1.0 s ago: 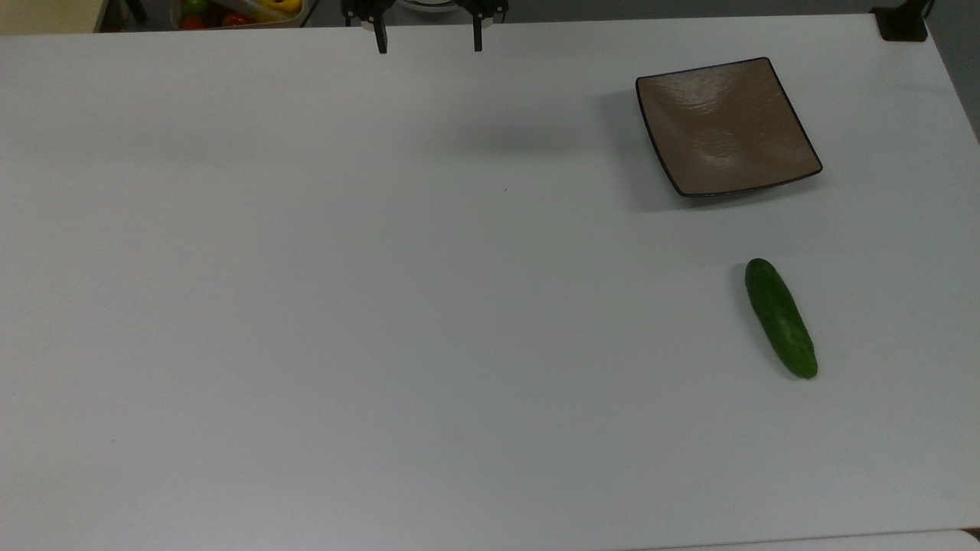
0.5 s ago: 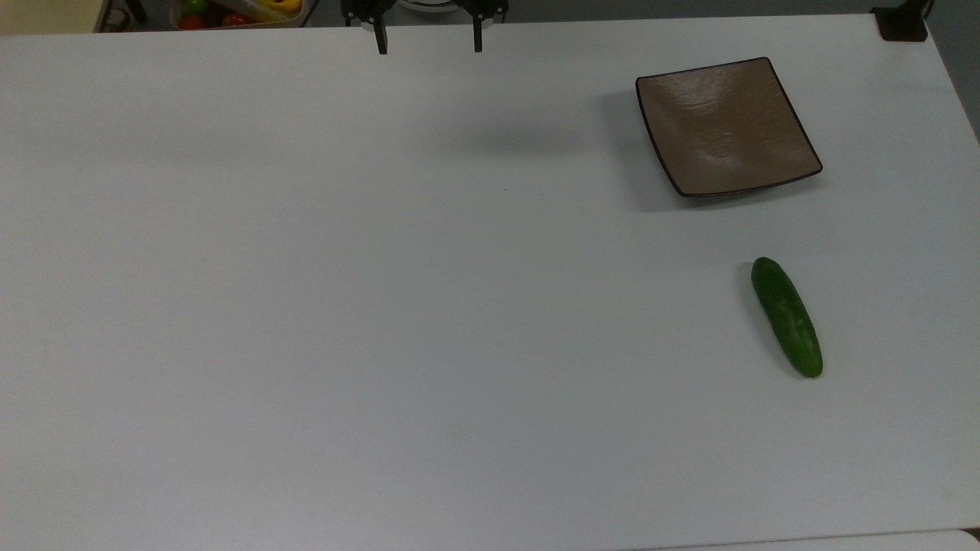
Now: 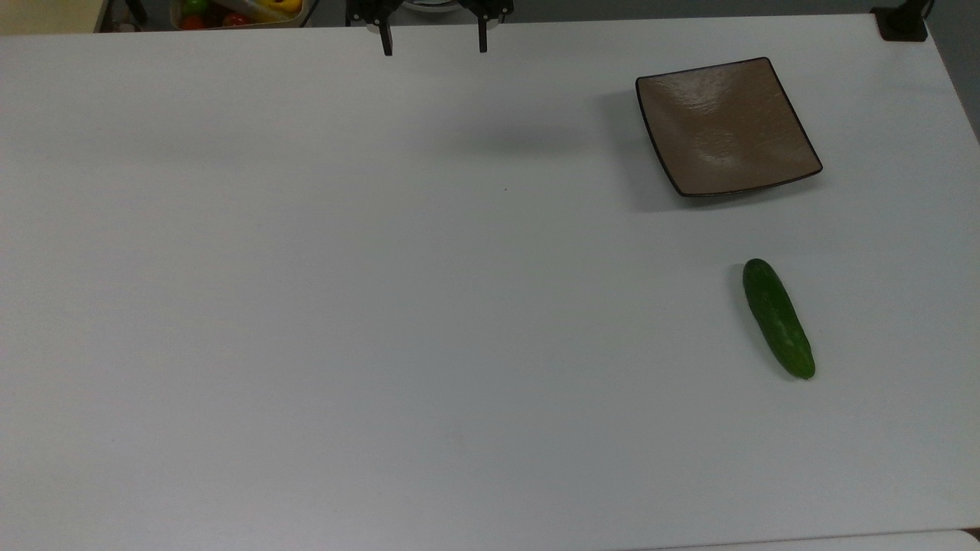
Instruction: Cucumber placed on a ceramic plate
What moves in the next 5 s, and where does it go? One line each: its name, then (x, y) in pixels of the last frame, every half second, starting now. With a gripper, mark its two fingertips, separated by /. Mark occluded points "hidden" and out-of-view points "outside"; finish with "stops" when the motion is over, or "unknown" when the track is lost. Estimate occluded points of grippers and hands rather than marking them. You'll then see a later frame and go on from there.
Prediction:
green cucumber: (778, 318) (782, 318) (782, 318) (782, 318) (781, 318) (781, 318) (781, 318) (781, 318) (780, 319) (779, 319) (787, 297)
gripper: (397, 51)/(482, 48) (475, 82)/(553, 69) (573, 121)/(654, 105) (684, 188)/(770, 172) (728, 256)/(807, 236) (745, 284)/(814, 263) (741, 307)/(803, 286) (740, 307)/(800, 288) (748, 310)/(788, 297) (753, 310)/(782, 301) (771, 297)/(804, 288)

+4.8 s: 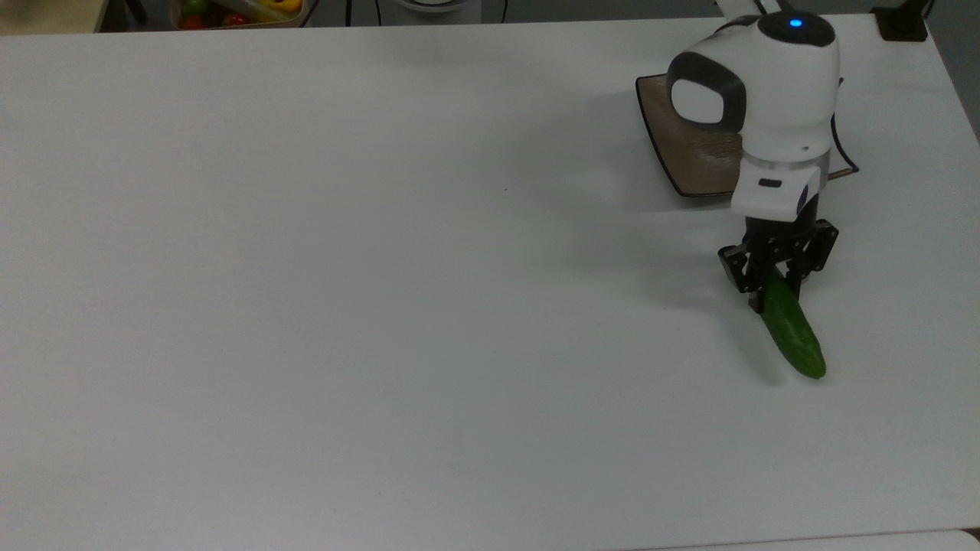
green cucumber: (787, 317) (787, 254) (719, 121) (704, 77) (701, 65) (713, 104) (706, 116) stops
gripper: (761, 307)/(792, 298) (757, 243)/(794, 236) (692, 106)/(730, 103) (675, 20)/(709, 16) (690, 51)/(721, 48) (700, 87)/(730, 83) (689, 92)/(740, 86) (667, 49)/(735, 48) outside/(652, 13) outside/(549, 5) (413, 8)/(496, 11)

